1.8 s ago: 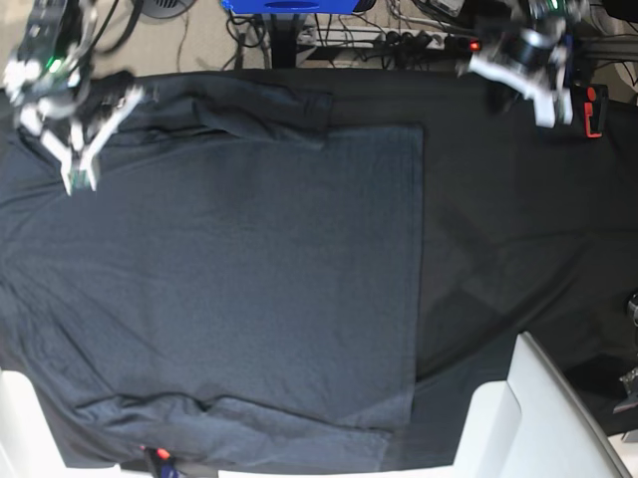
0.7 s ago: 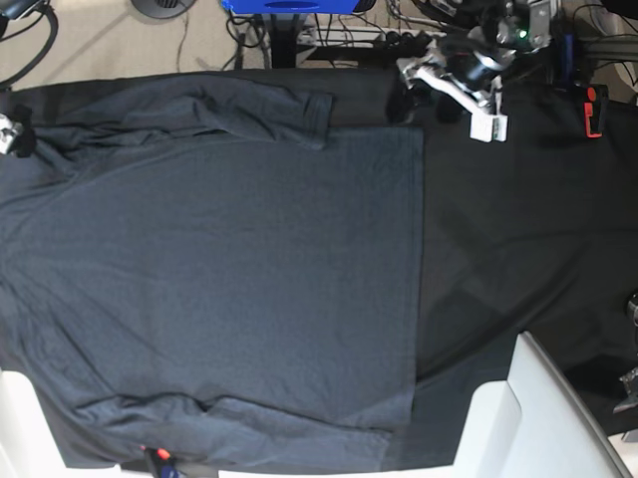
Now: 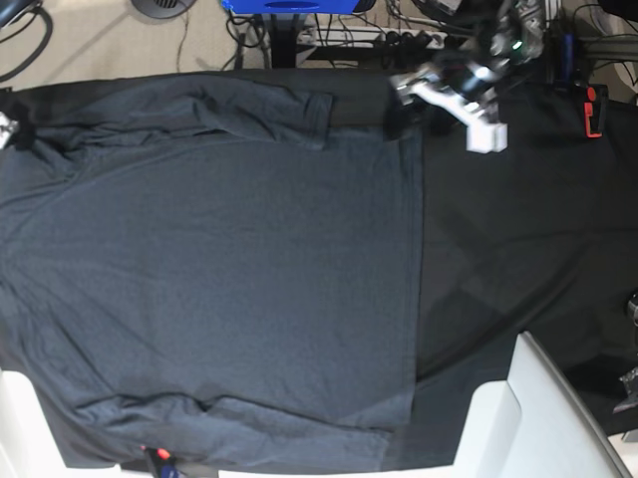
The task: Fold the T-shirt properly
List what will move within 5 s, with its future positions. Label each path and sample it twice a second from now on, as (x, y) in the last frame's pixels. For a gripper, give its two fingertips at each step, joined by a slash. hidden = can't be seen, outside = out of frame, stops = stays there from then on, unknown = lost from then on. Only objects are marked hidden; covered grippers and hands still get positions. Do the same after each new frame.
dark blue long-sleeved T-shirt: (204, 272) (204, 272) (204, 272) (204, 272) (204, 272) (204, 273) (204, 279) (205, 284) (208, 288) stops
left gripper: (27, 146)/(18, 144) (28, 146)/(19, 144) (31, 149)/(23, 147) (35, 152)/(27, 150) (32, 148)/(26, 147) (26, 144)/(22, 145) (25, 165)/(21, 167) (37, 200)/(33, 203) (44, 228)/(39, 232) outside outside
right gripper: (392, 134)/(438, 130) (361, 94)/(415, 103) (326, 96)/(371, 109) (291, 99)/(327, 115) (281, 102)/(307, 115) (285, 112)/(299, 118) (280, 152)/(287, 156) (293, 201)/(300, 206) (297, 234)/(308, 240) (290, 248)/(325, 258) (283, 263)/(342, 276)

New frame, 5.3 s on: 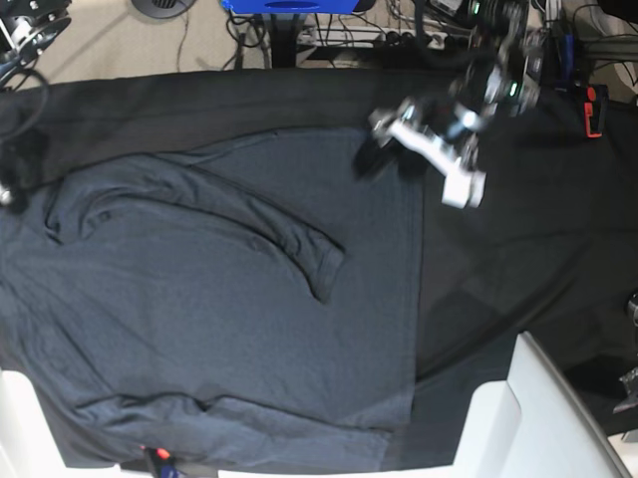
left gripper: (22, 207)/(8, 206) (35, 221)/(23, 217) (6, 205)/(0, 202) (11, 209)/(2, 207) (16, 213)/(4, 211) (23, 214)/(12, 215) (24, 212)/(18, 214) (24, 212)/(19, 214) (14, 205)/(9, 207) (6, 195)/(2, 197) (14, 179)/(9, 181)
right gripper: (361, 171)/(408, 173) (378, 106)/(415, 106) (374, 105)/(417, 103) (391, 106)/(433, 102) (409, 107)/(449, 101) (414, 106)/(454, 99) (407, 119)/(447, 111) (388, 144)/(419, 133) (385, 149)/(402, 145) (395, 151)/(403, 153) (439, 140)/(447, 142)

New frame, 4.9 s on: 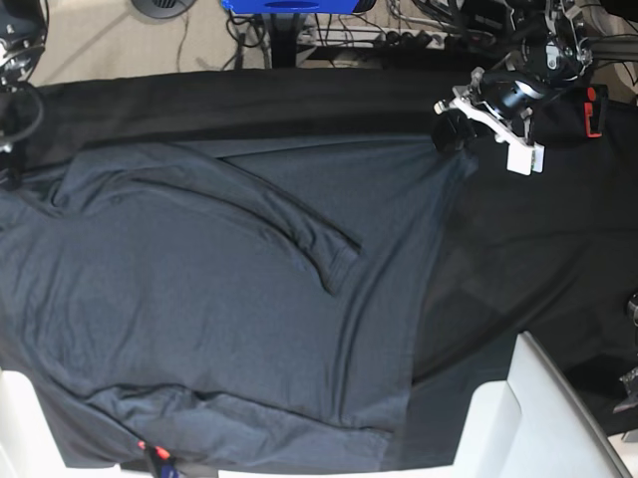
dark blue long-sleeved T-shirt: (214, 286) (222, 270) (226, 251) (226, 255) (224, 265) (224, 276) (224, 284) (224, 286) stops
left gripper: (15, 184)/(10, 186) (8, 156)/(3, 158) (16, 121)/(11, 123) (17, 133)/(12, 136) (18, 160)/(13, 163) (21, 190)/(16, 193) (26, 211)/(21, 214) (27, 216)/(22, 219) (27, 219)/(22, 222) (20, 235)/(13, 235) (11, 247)/(0, 242)
right gripper: (439, 144)/(447, 146) (441, 121)/(449, 122) (445, 99)/(453, 101) (445, 108)/(453, 111) (444, 136)/(452, 139) (440, 174)/(447, 176) (437, 192)/(444, 194) (433, 203)/(440, 205) (432, 219)/(439, 221) (430, 233)/(446, 233) (438, 233)/(470, 225)

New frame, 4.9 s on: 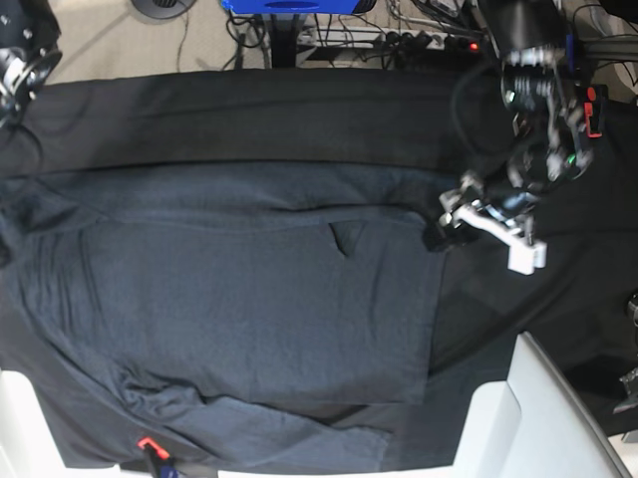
dark blue long-sleeved T-shirt: (224, 290) (224, 290) (224, 290) (224, 290) (224, 290) (224, 290) (225, 289) (228, 286) (230, 279) (233, 267) (240, 242)
left gripper: (10, 254)/(0, 248) (14, 219)/(2, 216) (6, 210)/(0, 204) (12, 196)/(4, 195) (15, 188)/(9, 190) (16, 188)/(11, 190) (16, 187)/(11, 189) (14, 183)/(9, 185) (11, 176)/(6, 178) (5, 166)/(0, 168) (8, 132)/(3, 134)
right gripper: (430, 245)/(462, 238) (473, 184)/(506, 172) (457, 149)/(488, 142) (456, 148)/(487, 141) (452, 156)/(482, 150) (440, 184)/(464, 178) (436, 196)/(451, 194) (442, 191)/(451, 192) (451, 183)/(457, 185) (464, 170)/(470, 172) (465, 134)/(471, 136)

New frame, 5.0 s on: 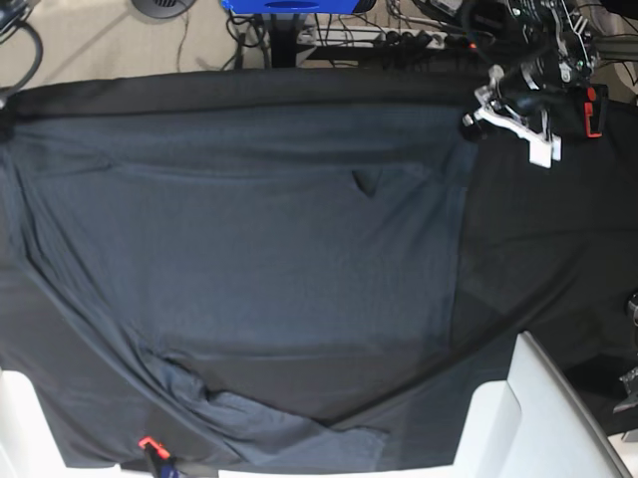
dark blue long-sleeved T-shirt: (240, 242) (248, 222) (248, 221) stops
left gripper: (8, 132)/(3, 134) (16, 123)/(11, 125) (18, 124)/(13, 126) (16, 119)/(11, 121) (12, 119)/(4, 119) (13, 157)/(2, 152) (28, 247)/(14, 237) (48, 214)/(31, 201) (48, 212)/(37, 204) (40, 214)/(35, 210) (32, 203)/(29, 200)
right gripper: (465, 134)/(471, 136) (488, 125)/(494, 127) (486, 122)/(492, 124) (484, 121)/(490, 123) (481, 125)/(497, 124) (499, 140)/(532, 133) (541, 172)/(572, 163) (527, 170)/(559, 160) (525, 170)/(557, 160) stops

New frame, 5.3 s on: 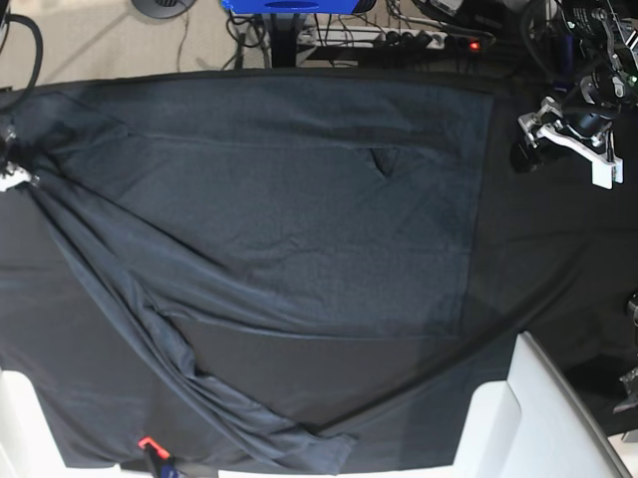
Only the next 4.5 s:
left gripper: (37, 180)/(34, 176) (57, 214)/(46, 194) (79, 243)/(61, 220) (89, 241)/(73, 226) (85, 244)/(80, 239) (87, 250)/(82, 243) (87, 255)/(75, 234) (84, 252)/(74, 237) (80, 248)/(76, 244) (80, 262)/(76, 258)
right gripper: (518, 167)/(550, 157) (519, 167)/(551, 157) (520, 166)/(552, 157) (520, 166)/(552, 156) (520, 167)/(551, 157) (519, 168)/(551, 158) (519, 168)/(551, 158) (518, 165)/(550, 155) (516, 160)/(548, 151) (506, 182)/(538, 173)

